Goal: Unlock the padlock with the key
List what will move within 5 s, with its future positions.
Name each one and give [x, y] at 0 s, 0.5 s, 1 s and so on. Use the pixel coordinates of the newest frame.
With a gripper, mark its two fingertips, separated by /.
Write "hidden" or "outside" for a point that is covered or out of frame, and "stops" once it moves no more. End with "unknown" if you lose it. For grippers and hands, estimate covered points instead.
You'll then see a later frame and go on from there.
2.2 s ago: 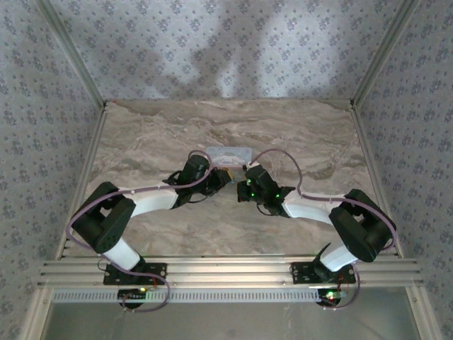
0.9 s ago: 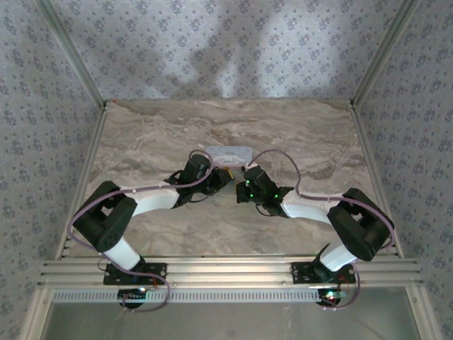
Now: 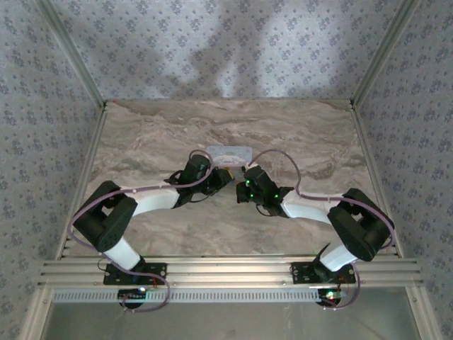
robot's right gripper: [238, 187]/[239, 187] [239, 187]/[239, 187] [239, 187]/[240, 187] [240, 187]/[240, 187] [239, 187]/[239, 187] [239, 187]/[239, 187] [239, 186]/[240, 186] [247, 192]/[247, 192] [245, 190]/[246, 190] stops

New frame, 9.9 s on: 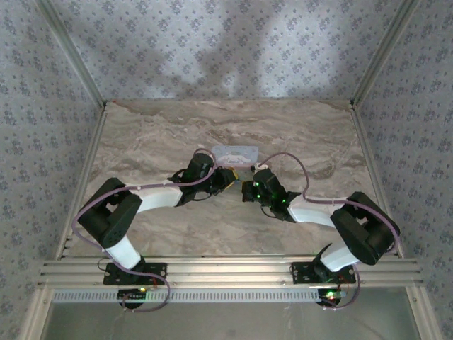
small silver key: [241, 181] [241, 181] [241, 181] [241, 181] [240, 181] [239, 182] [239, 186] [240, 187] [238, 190] stops
robot's left gripper: [234, 180]/[236, 178] [234, 180]/[236, 178] [234, 180]/[236, 178] [234, 179]/[236, 177] [234, 178]/[236, 176] [234, 178]/[236, 176] [233, 183]/[236, 181] [235, 183]/[237, 181] [225, 185]/[231, 179] [222, 186]/[227, 179] [229, 189]/[233, 184]
robot's right gripper: [244, 185]/[244, 185] [243, 185]/[243, 185] [242, 185]/[243, 185] [242, 184]/[243, 184] [242, 183]/[242, 182] [239, 182]/[240, 182] [240, 187]/[240, 187] [241, 189]/[242, 189] [240, 193]/[241, 193] stops

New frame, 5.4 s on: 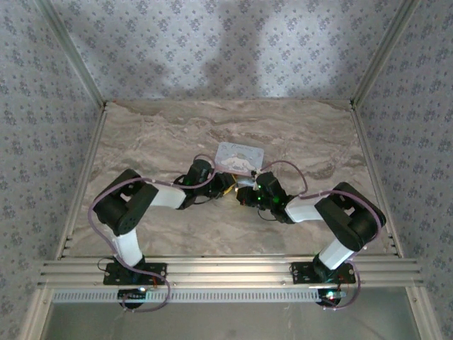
robot's left gripper: [233, 186]/[236, 182] [234, 183]/[235, 182] [235, 183]/[236, 182] [235, 183]/[235, 183] [236, 184]/[236, 184] [236, 184]/[236, 184] [237, 183]/[237, 183] [236, 183]/[237, 183] [237, 181]/[237, 180] [237, 180]/[237, 180] [226, 181]/[231, 173]
robot's right gripper: [237, 193]/[237, 193] [238, 190]/[239, 191] [242, 186]/[250, 187] [243, 186]/[257, 175] [242, 197]/[249, 181] [242, 195]/[245, 186] [242, 191]/[243, 186] [242, 187]/[242, 187] [242, 185]/[242, 185] [242, 185]/[242, 185] [246, 190]/[247, 190]

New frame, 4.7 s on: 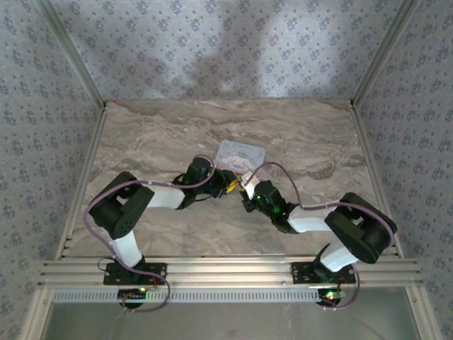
small blue padlock: [237, 181] [245, 182] [250, 184] [251, 186] stops
small silver key: [241, 187] [248, 188] [251, 190] [252, 191] [249, 193] [248, 195] [248, 194] stops
robot's left gripper: [236, 183]/[238, 179] [213, 177]/[220, 166] [205, 160]/[216, 150] [217, 155]/[230, 148] [223, 163]/[232, 158] [219, 171]/[229, 166] stops
robot's right gripper: [243, 188]/[243, 187] [248, 190]/[249, 190] [251, 193]/[252, 193] [252, 193]/[254, 194] [255, 184]/[266, 186] [250, 174]/[260, 174] [252, 181]/[262, 180] [243, 181]/[252, 180] [242, 182]/[248, 181] [244, 183]/[248, 182] [246, 183]/[248, 183]

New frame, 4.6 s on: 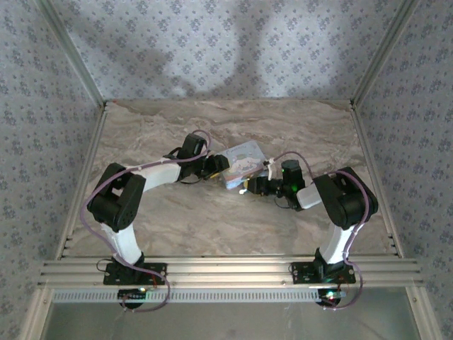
small blue padlock: [248, 187] [249, 188] [250, 189] [252, 187] [253, 184] [259, 178] [266, 185] [260, 212] [251, 217] stops
small silver key: [243, 191] [246, 193] [248, 195] [250, 193] [251, 189] [256, 183] [264, 190] [260, 217] [252, 224] stops
robot's left gripper: [219, 172]/[228, 167] [219, 172]/[228, 167] [219, 173]/[228, 167] [221, 176]/[230, 170] [221, 178]/[230, 173] [218, 181]/[229, 174] [189, 164]/[203, 156] [156, 161]/[175, 150] [154, 165]/[172, 153] [147, 161]/[167, 149] [126, 151]/[151, 143]
robot's right gripper: [244, 183]/[248, 183] [247, 183]/[248, 183] [250, 183]/[250, 183] [252, 182]/[253, 182] [254, 179]/[255, 179] [262, 171]/[262, 171] [267, 177]/[267, 177] [261, 212]/[262, 212] [245, 211]/[249, 211] [260, 183]/[272, 184] [301, 160]/[326, 166]

